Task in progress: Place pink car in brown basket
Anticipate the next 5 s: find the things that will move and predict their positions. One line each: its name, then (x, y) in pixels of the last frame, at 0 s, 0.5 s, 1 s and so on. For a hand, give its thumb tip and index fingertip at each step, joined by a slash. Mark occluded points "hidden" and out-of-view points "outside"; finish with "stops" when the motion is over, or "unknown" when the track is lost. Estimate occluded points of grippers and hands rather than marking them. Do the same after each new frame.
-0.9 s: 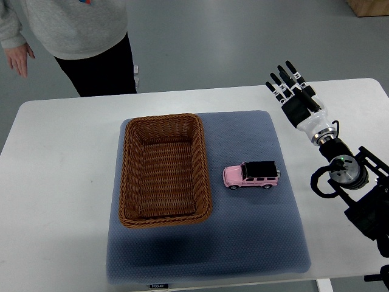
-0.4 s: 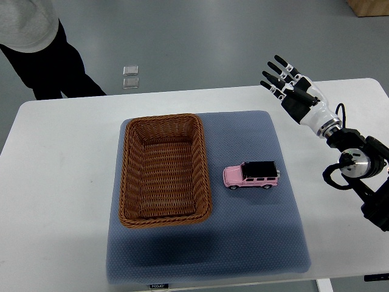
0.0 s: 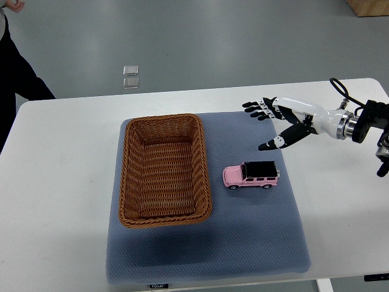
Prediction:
pink toy car: (251, 175) (251, 175) (251, 175) (251, 174) (255, 169) (257, 136) (243, 122) (202, 137) (170, 149) (168, 155) (162, 165)
black and white robot hand: (259, 148)/(243, 105) (274, 182)/(252, 142) (270, 189)/(250, 150) (265, 186)/(251, 155) (267, 180)/(256, 153) (269, 147)/(262, 119) (254, 133)/(248, 104) (215, 146)/(206, 118) (183, 157)/(172, 131) (182, 161)/(169, 133) (189, 163)/(166, 127)

